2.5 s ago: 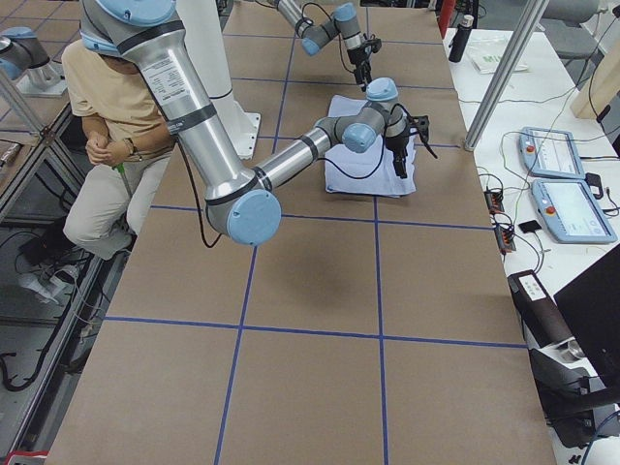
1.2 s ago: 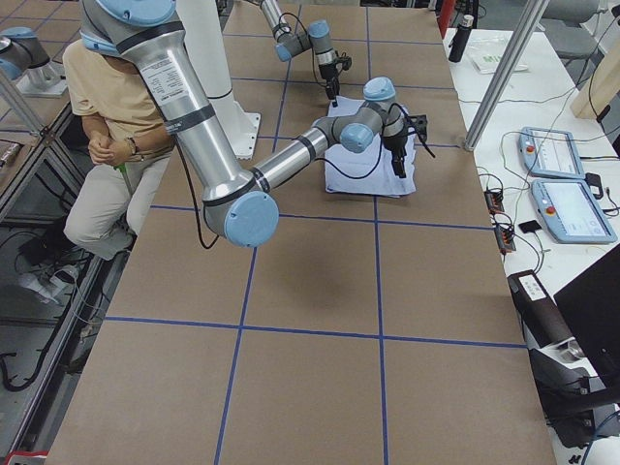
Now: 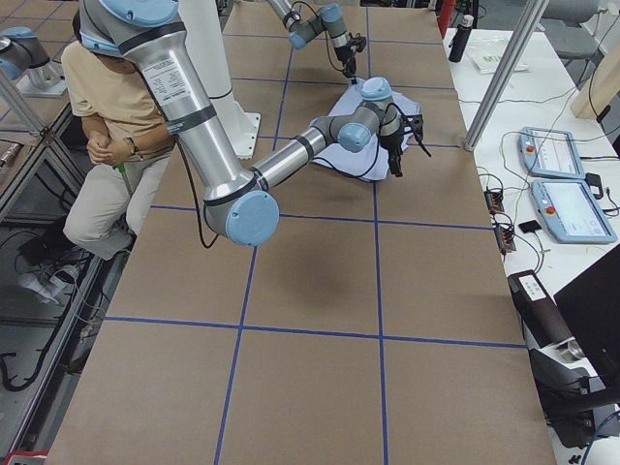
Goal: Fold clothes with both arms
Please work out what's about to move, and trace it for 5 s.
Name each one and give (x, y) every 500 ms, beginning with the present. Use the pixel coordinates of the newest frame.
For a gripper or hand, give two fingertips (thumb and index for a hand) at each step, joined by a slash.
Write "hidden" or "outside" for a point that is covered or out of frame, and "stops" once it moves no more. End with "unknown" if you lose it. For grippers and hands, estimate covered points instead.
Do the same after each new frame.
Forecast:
light blue shirt: (366, 130) (386, 115) (390, 114) (393, 115) stops
hand on the left: (106, 148)/(111, 156) (105, 148)/(111, 156) (107, 148)/(112, 155) (109, 147)/(114, 154) (109, 147)/(114, 154) (109, 147)/(114, 154) (113, 145)/(118, 151) (127, 132)/(134, 138) (141, 120)/(151, 125) (155, 112)/(165, 117) (168, 110)/(177, 114)
robot's left gripper: (360, 83)/(360, 83) (412, 78)/(412, 79) (430, 81)/(429, 84) (420, 67)/(416, 78) (412, 62)/(407, 72) stops
robot's right gripper: (399, 156)/(399, 176) (395, 150)/(395, 170) (383, 134)/(381, 154) (361, 119)/(352, 136) (339, 123)/(326, 137) (337, 129)/(325, 141) (340, 132)/(330, 143) (342, 133)/(333, 143) (343, 135)/(334, 144) (343, 136)/(335, 144) (340, 137)/(339, 138)

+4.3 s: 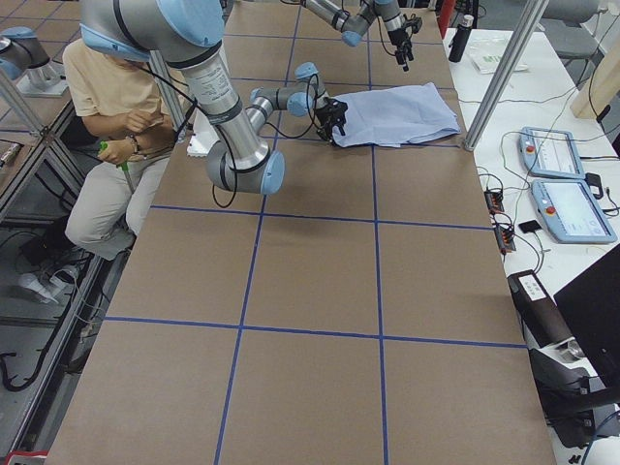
light blue shirt: (393, 115) (394, 115) (395, 115) (395, 115) (395, 115) (395, 116) (395, 116) (389, 118) (375, 123) (360, 128) (352, 130)
hand on the left: (148, 113)/(160, 118) (162, 111)/(171, 116) (174, 109)/(182, 113) (170, 112)/(178, 118) (168, 118)/(176, 125) (168, 120)/(176, 127) (169, 123)/(176, 129) (170, 124)/(176, 131) (171, 125)/(177, 131) (171, 125)/(178, 132) (173, 119)/(180, 126)
robot's left gripper: (411, 62)/(406, 72) (411, 62)/(406, 72) (410, 61)/(405, 71) (392, 57)/(389, 64) (349, 62)/(348, 64) (324, 87)/(329, 88) (322, 102)/(327, 104) (323, 106)/(327, 107) (324, 104)/(324, 104) (306, 99)/(306, 99) (288, 83)/(288, 83)
robot's right gripper: (343, 136)/(334, 145) (342, 136)/(337, 141) (340, 135)/(340, 136) (340, 130)/(339, 131) (340, 130)/(339, 130) (340, 131)/(339, 132) (340, 131)/(339, 132) (340, 131)/(339, 132) (335, 133)/(334, 134) (301, 122)/(300, 123) (280, 118)/(280, 119)

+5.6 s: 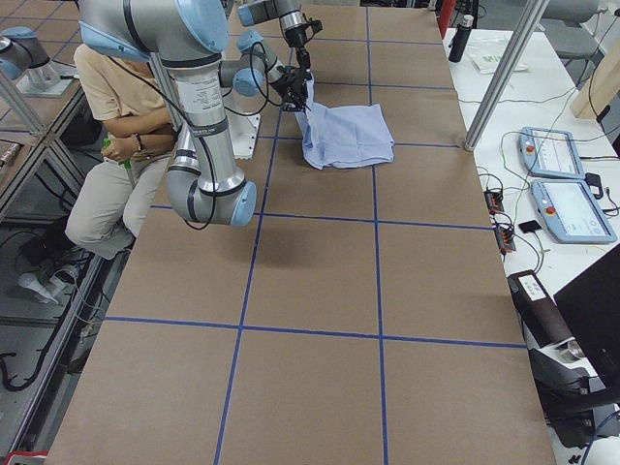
light blue shirt: (344, 133) (352, 133) (361, 133) (365, 131) stops
hand on the left: (174, 110)/(182, 117) (174, 110)/(182, 117) (174, 109)/(182, 116) (175, 109)/(183, 116) (164, 113)/(170, 120) (137, 124)/(138, 131) (110, 135)/(106, 143) (106, 138)/(105, 145) (103, 141)/(106, 147) (116, 135)/(122, 140) (147, 119)/(155, 124)
robot's left gripper: (309, 81)/(309, 81) (349, 85)/(349, 85) (369, 94)/(370, 94) (382, 98)/(382, 98) (388, 83)/(389, 91) (384, 56)/(379, 65) (377, 13)/(367, 24) outside outside outside outside
robot's right gripper: (308, 113)/(308, 114) (343, 116)/(342, 116) (374, 123)/(373, 124) (384, 130)/(383, 131) (395, 119)/(389, 130) (397, 127)/(393, 145) (379, 184)/(383, 207) (338, 264)/(345, 296) (307, 297)/(309, 333) (296, 311)/(294, 348) (281, 326)/(277, 363)

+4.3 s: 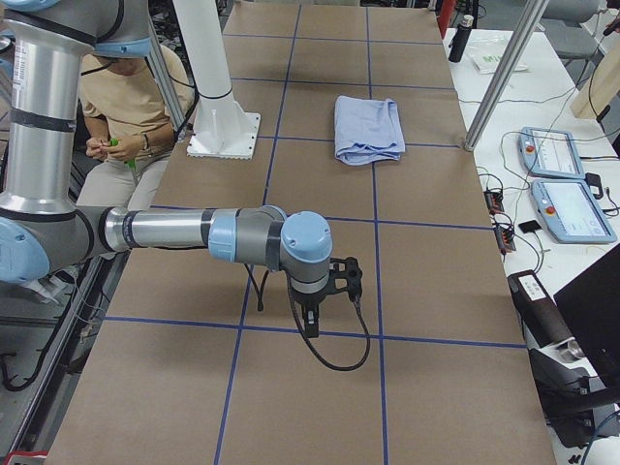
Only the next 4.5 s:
hand on the left: (102, 142)/(107, 148) (133, 126)/(140, 131) (164, 110)/(173, 115) (172, 109)/(180, 115) (158, 116)/(164, 122) (121, 128)/(125, 134) (102, 136)/(103, 143) (101, 140)/(100, 147) stops
robot's right gripper: (301, 305)/(300, 341) (287, 319)/(284, 356) (277, 326)/(272, 364) (290, 305)/(288, 340) (297, 298)/(298, 332) (299, 295)/(300, 329) stops

